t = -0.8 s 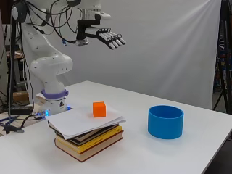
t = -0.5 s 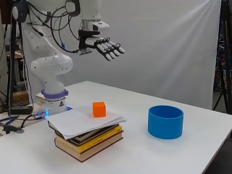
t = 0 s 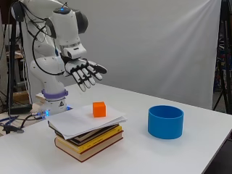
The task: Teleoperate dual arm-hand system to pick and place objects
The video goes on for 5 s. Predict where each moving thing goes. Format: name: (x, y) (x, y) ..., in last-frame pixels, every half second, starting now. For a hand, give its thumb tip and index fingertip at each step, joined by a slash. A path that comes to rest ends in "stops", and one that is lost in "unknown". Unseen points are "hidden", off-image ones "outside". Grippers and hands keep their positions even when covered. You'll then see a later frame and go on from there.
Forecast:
orange cube: (99, 109) (99, 109) (100, 109) (100, 109) (100, 109) (99, 108) (98, 107) (98, 107) (96, 98) (121, 66) (149, 66)
five-fingered robot hand: (106, 71)/(101, 79) (109, 91)/(108, 104) (109, 92)/(104, 104) (108, 89)/(109, 98) (111, 92)/(114, 100) (112, 93)/(115, 101) (107, 95)/(107, 102) (105, 96)/(103, 105) (104, 93)/(102, 98) (127, 64)/(129, 66) (155, 64)/(158, 68)

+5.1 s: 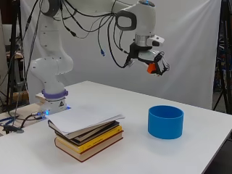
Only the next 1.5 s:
orange cube: (154, 68) (156, 87) (158, 105) (160, 120)
five-fingered robot hand: (160, 66)/(164, 71) (167, 67)/(173, 71) (174, 67)/(182, 72) (180, 67)/(189, 72)

